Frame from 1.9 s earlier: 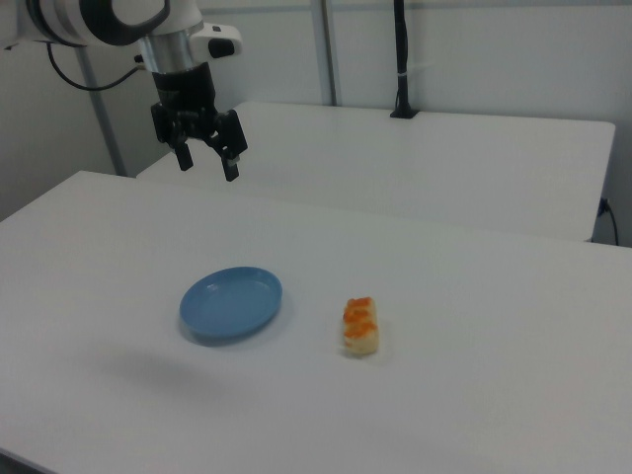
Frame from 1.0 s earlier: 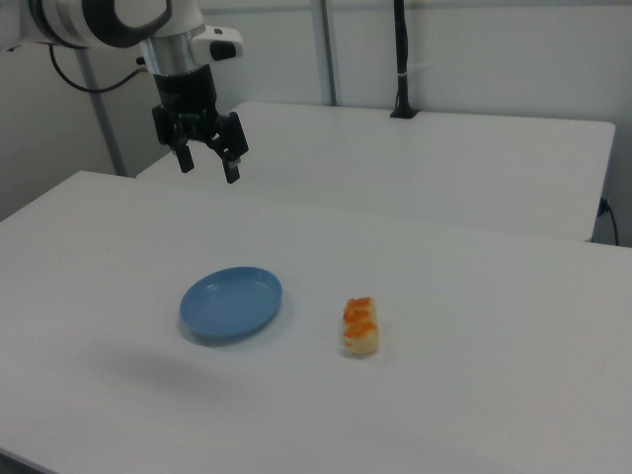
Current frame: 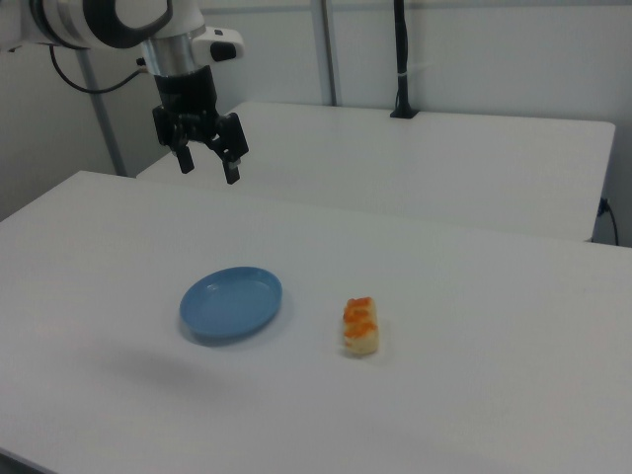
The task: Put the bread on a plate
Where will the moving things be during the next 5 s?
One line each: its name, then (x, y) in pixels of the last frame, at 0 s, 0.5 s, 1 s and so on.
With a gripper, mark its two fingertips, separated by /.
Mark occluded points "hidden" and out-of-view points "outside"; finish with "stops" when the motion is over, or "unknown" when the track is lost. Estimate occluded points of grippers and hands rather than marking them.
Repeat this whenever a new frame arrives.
gripper: (235, 182)/(193, 173) (235, 182)/(193, 173) (234, 182)/(193, 173) (234, 182)/(193, 173) (234, 182)/(193, 173) (234, 182)/(193, 173) (234, 182)/(193, 173) (294, 192)/(247, 186) (353, 243)/(303, 244) (372, 269)/(322, 273) (383, 293)/(334, 298)

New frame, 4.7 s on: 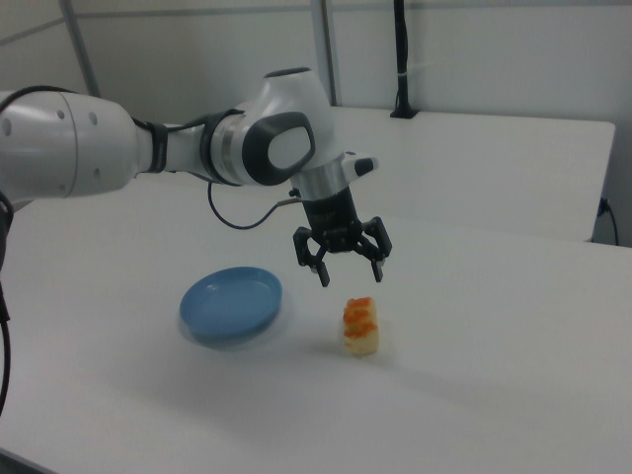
bread roll: (360, 326) (360, 326) (360, 326) (360, 326) (357, 326) (347, 321) (302, 286) (268, 264) (254, 272) (240, 280) (234, 286)
gripper: (380, 279)/(331, 284) (382, 301)/(334, 306) (375, 311)/(328, 312) (383, 308)/(336, 307) (385, 319)/(338, 318) (373, 328)/(340, 327) (343, 312)/(322, 310) (262, 258)/(244, 255) (227, 269)/(211, 265) (240, 281)/(224, 277) (247, 290)/(232, 287)

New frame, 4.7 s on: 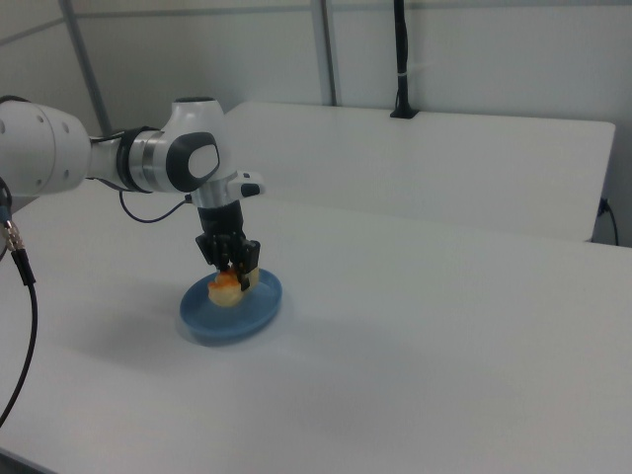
bread roll: (233, 283) (234, 289) (236, 294) stops
gripper: (247, 289)/(232, 286) (251, 291)/(230, 287) (257, 290)/(231, 285) (262, 232)/(229, 224) (243, 168)/(200, 164) (226, 165)/(179, 159) (247, 166)/(200, 159) (245, 167)/(199, 158) (252, 157)/(213, 144) (244, 164)/(205, 152) (232, 166)/(193, 154)

